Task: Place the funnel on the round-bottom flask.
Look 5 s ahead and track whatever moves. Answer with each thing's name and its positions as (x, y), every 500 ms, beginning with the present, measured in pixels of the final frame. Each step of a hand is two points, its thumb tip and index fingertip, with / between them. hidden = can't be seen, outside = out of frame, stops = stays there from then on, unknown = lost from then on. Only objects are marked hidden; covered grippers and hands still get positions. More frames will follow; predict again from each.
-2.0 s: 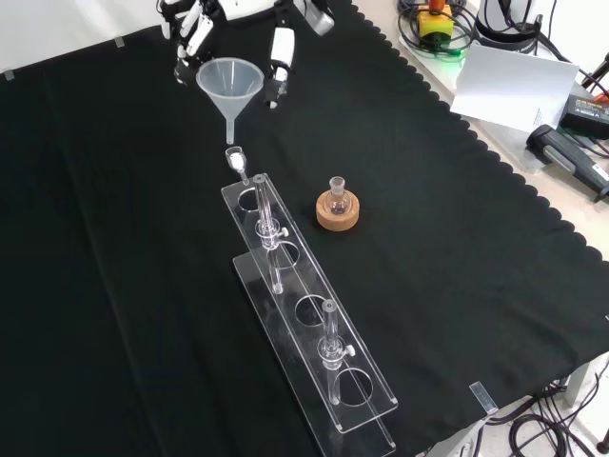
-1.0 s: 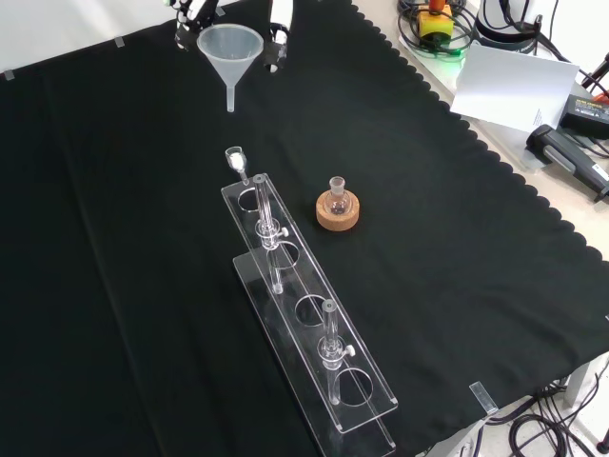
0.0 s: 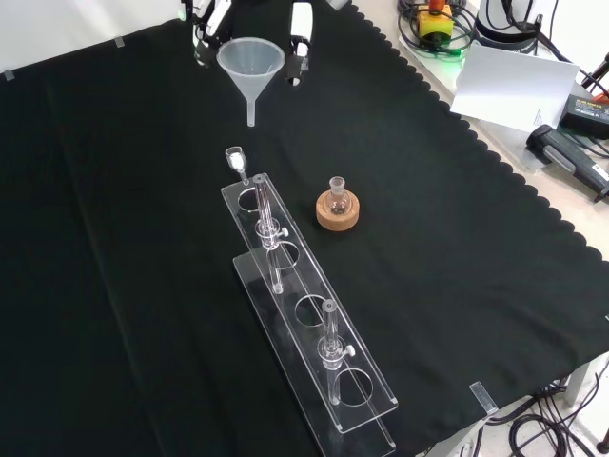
translucent plastic funnel: (250, 72) (270, 67) (289, 61) (320, 55) (356, 54) (373, 73) (370, 98) (366, 115) (362, 119) (354, 125) (342, 132)
white five-fingered robot hand: (293, 81)/(205, 61) (313, 74)/(224, 55) (332, 67)/(244, 48) (363, 60)/(276, 41) (397, 59)/(314, 40) (414, 79)/(333, 63) (408, 103)/(329, 92) (404, 120)/(327, 111) (400, 124)/(323, 116) (391, 131)/(315, 122) (379, 140)/(304, 129)

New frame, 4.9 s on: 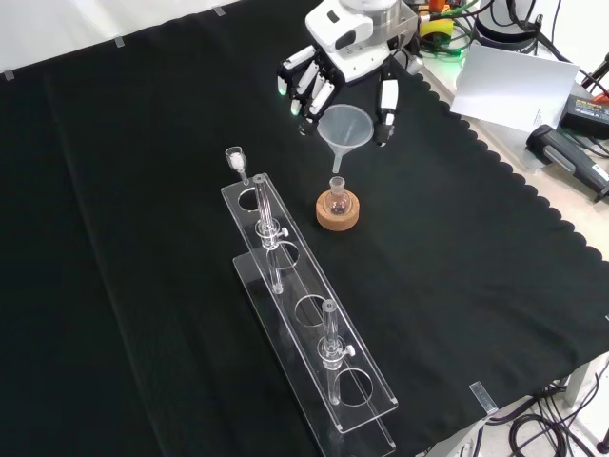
translucent plastic funnel: (344, 132) (336, 133) (335, 136) (337, 139) (339, 142) (338, 144) (339, 145) (337, 146) stops
white five-fingered robot hand: (381, 140)/(305, 129) (372, 142)/(298, 129) (371, 145)/(297, 131) (373, 148)/(299, 136) (374, 151)/(300, 139) (373, 152)/(300, 141) (374, 154)/(301, 143) (372, 154)/(299, 143) (366, 151)/(294, 140) (365, 151)/(294, 140) (367, 156)/(296, 144)

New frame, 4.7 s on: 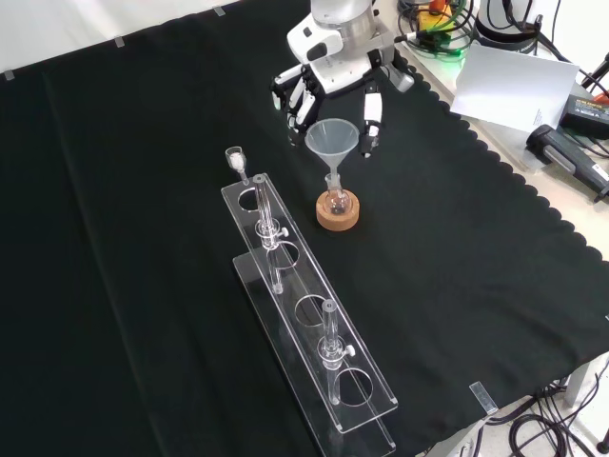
translucent plastic funnel: (332, 146) (335, 151) (337, 156) (340, 161) (340, 164) (340, 167) (340, 167) (340, 167) (342, 166) (343, 166) (338, 165)
white five-fingered robot hand: (365, 152)/(295, 141) (368, 158)/(297, 146) (370, 163)/(299, 152) (373, 169)/(302, 157) (374, 172)/(302, 162) (374, 175)/(303, 166) (375, 176)/(303, 167) (373, 174)/(303, 166) (375, 174)/(305, 168) (377, 174)/(307, 169) (370, 170)/(293, 163)

